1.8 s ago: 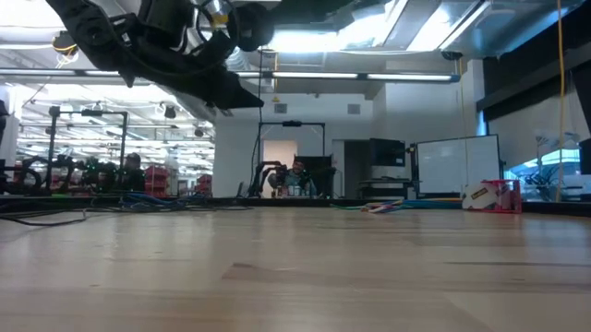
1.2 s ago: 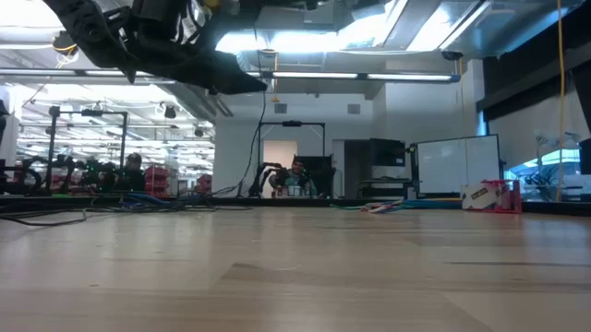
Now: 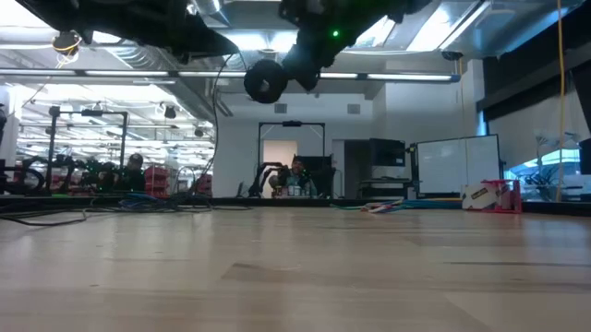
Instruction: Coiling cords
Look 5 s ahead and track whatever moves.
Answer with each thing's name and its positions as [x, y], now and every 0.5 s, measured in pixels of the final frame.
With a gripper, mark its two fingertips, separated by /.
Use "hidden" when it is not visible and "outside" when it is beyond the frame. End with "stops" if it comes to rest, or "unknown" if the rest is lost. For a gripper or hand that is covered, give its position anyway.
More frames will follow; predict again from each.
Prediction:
black spool: [265, 81] [263, 78] [260, 76] [258, 74] [257, 73] [257, 73] [250, 63] [242, 53] [246, 45] [259, 52] [272, 80]
black cord: [214, 155] [216, 165] [217, 175] [259, 171] [258, 171] [260, 171] [269, 169] [278, 168] [268, 166] [255, 166] [259, 152]
robot's left gripper: [238, 48]/[238, 48] [262, 59]/[262, 59] [221, 117]/[221, 116] [236, 129]/[234, 123] [250, 127]/[250, 118] [265, 123]/[266, 112] [270, 110]/[270, 107] [278, 100]/[278, 100] [275, 123]/[275, 123] [255, 125]/[255, 125] [231, 88]/[231, 88]
robot's right gripper: [283, 78]/[283, 78] [273, 78]/[273, 78] [276, 73]/[276, 73] [274, 73]/[274, 72] [274, 71]/[274, 71] [273, 71]/[274, 70] [266, 66]/[266, 66] [262, 59]/[262, 59] [252, 30]/[252, 30] [276, 49]/[276, 49] [290, 76]/[290, 76]

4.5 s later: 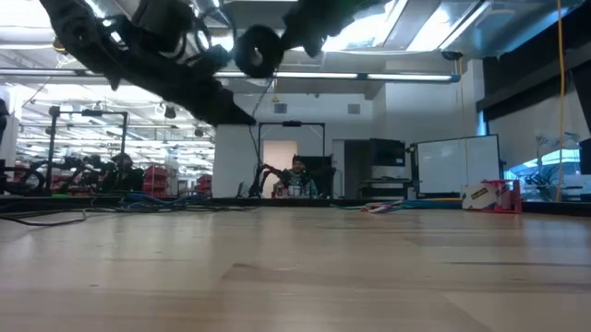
black spool: [259, 52] [272, 80] [272, 90] [262, 76] [252, 62] [245, 49] [244, 42] [244, 41] [242, 34] [246, 26] [258, 35]
black cord: [255, 166] [259, 152] [249, 152] [259, 156] [269, 159] [270, 161] [261, 161] [260, 161] [262, 161] [261, 158] [251, 156]
robot's left gripper: [255, 125]/[255, 125] [231, 88]/[231, 88] [237, 51]/[237, 51] [263, 46]/[263, 46] [272, 80]/[272, 80] [265, 97]/[267, 97] [246, 75]/[247, 73] [268, 98]/[269, 97] [283, 97]/[284, 97] [274, 118]/[274, 118] [244, 115]/[245, 115]
robot's right gripper: [276, 49]/[276, 49] [290, 76]/[290, 76] [292, 95]/[292, 95] [270, 91]/[270, 91] [257, 71]/[258, 71] [255, 61]/[256, 61] [257, 64]/[257, 64] [257, 63]/[257, 63] [257, 63]/[257, 63] [256, 40]/[256, 40] [272, 52]/[272, 52]

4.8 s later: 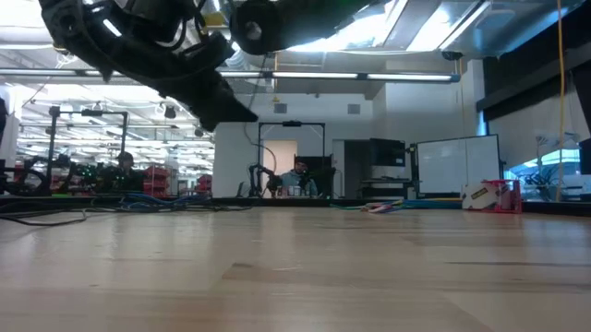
black spool: [256, 27] [261, 48] [266, 69] [266, 76] [258, 67] [258, 69] [256, 60] [248, 60] [247, 51] [243, 20] [243, 19]
black cord: [258, 157] [241, 154] [225, 152] [226, 154] [253, 162] [275, 175] [280, 174] [280, 174] [277, 172] [269, 163] [269, 163]
robot's left gripper: [256, 121]/[257, 122] [238, 87]/[238, 88] [230, 58]/[231, 58] [251, 34]/[251, 34] [279, 51]/[279, 51] [268, 58]/[268, 58] [207, 100]/[206, 100] [204, 42]/[204, 40] [216, 100]/[215, 99] [265, 110]/[269, 109] [267, 113]/[274, 114]
robot's right gripper: [269, 44]/[269, 44] [279, 65]/[279, 65] [292, 96]/[292, 96] [277, 99]/[277, 99] [266, 88]/[266, 88] [267, 88]/[267, 88] [264, 83]/[264, 82] [255, 86]/[255, 86] [255, 79]/[255, 79] [248, 43]/[248, 43] [247, 45]/[247, 45]

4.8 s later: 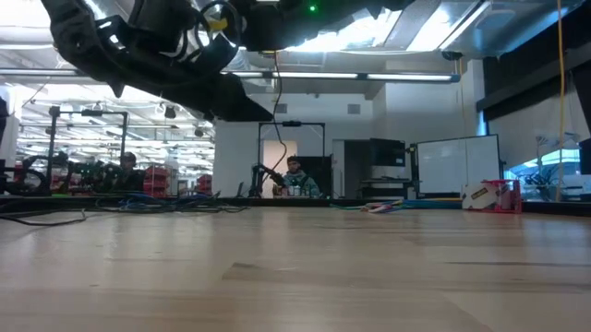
black spool: [243, 20] [243, 18] [243, 15] [259, 43] [278, 80] [295, 116] [319, 152] [338, 179] [353, 189] [365, 191] [370, 192]
black cord: [270, 163] [267, 162] [265, 162] [254, 162] [254, 165] [279, 192] [280, 207] [285, 208] stops
robot's left gripper: [264, 118]/[271, 120] [271, 114]/[275, 114] [258, 137]/[258, 137] [236, 118]/[236, 119] [223, 107]/[223, 107] [214, 122]/[215, 122] [233, 145]/[233, 145] [295, 213]/[295, 213] [268, 223]/[268, 223] [256, 227]/[256, 227] [283, 168]/[283, 168]
robot's right gripper: [249, 48]/[249, 48] [241, 40]/[241, 40] [242, 38]/[242, 38] [264, 58]/[264, 57] [291, 103]/[291, 103] [310, 138]/[310, 138] [334, 171]/[334, 171] [359, 202]/[359, 202] [370, 211]/[370, 211] [408, 228]/[408, 228] [404, 228]/[404, 228]

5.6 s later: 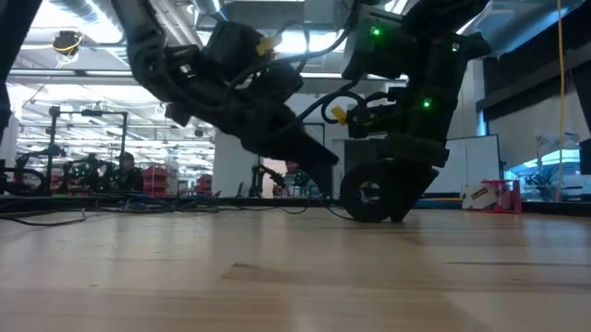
black spool: [368, 192] [366, 192] [367, 192] [368, 193] [367, 192] [364, 190] [358, 184] [352, 179] [362, 186] [376, 192] [380, 192]
robot's left gripper: [333, 166]/[333, 167] [354, 169]/[352, 171] [352, 181]/[352, 181] [349, 187]/[349, 187] [345, 193]/[345, 193] [336, 202]/[336, 202] [333, 194]/[332, 195] [296, 195]/[296, 196] [323, 186]/[323, 186] [299, 225]/[299, 225] [273, 199]/[273, 199]
robot's right gripper: [397, 226]/[397, 226] [393, 225]/[393, 225] [391, 225]/[391, 224] [427, 192]/[427, 191] [390, 175]/[388, 171] [372, 177]/[371, 176] [372, 174]/[372, 174] [367, 164]/[367, 164] [377, 171]/[377, 171] [391, 178]/[391, 178] [399, 181]/[399, 181]

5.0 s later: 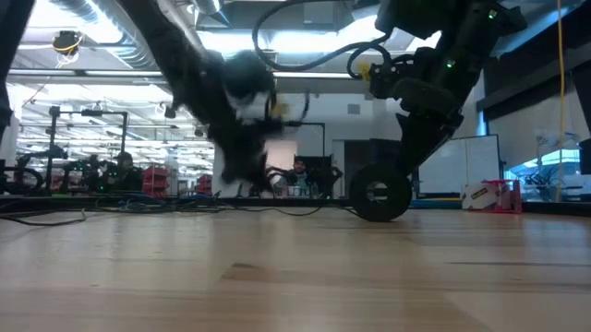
black spool: [380, 192] [380, 192] [379, 192] [377, 192] [370, 192] [361, 192] [362, 192] [363, 193] [363, 193] [354, 193] [348, 193]
robot's left gripper: [273, 199]/[273, 199] [324, 170]/[324, 170] [355, 139]/[354, 139] [368, 177]/[367, 179] [346, 206]/[346, 206] [339, 209]/[339, 209] [340, 207]/[340, 208] [326, 185]/[324, 186] [354, 174]/[353, 176] [331, 206]/[331, 206] [328, 210]/[327, 210]
robot's right gripper: [399, 181]/[399, 181] [398, 181]/[398, 181] [396, 180]/[396, 180] [393, 179]/[393, 179] [382, 164]/[384, 165] [370, 146]/[372, 145] [369, 175]/[369, 174] [372, 178]/[372, 178] [371, 178]/[371, 178] [367, 168]/[368, 168] [356, 156]/[357, 155]

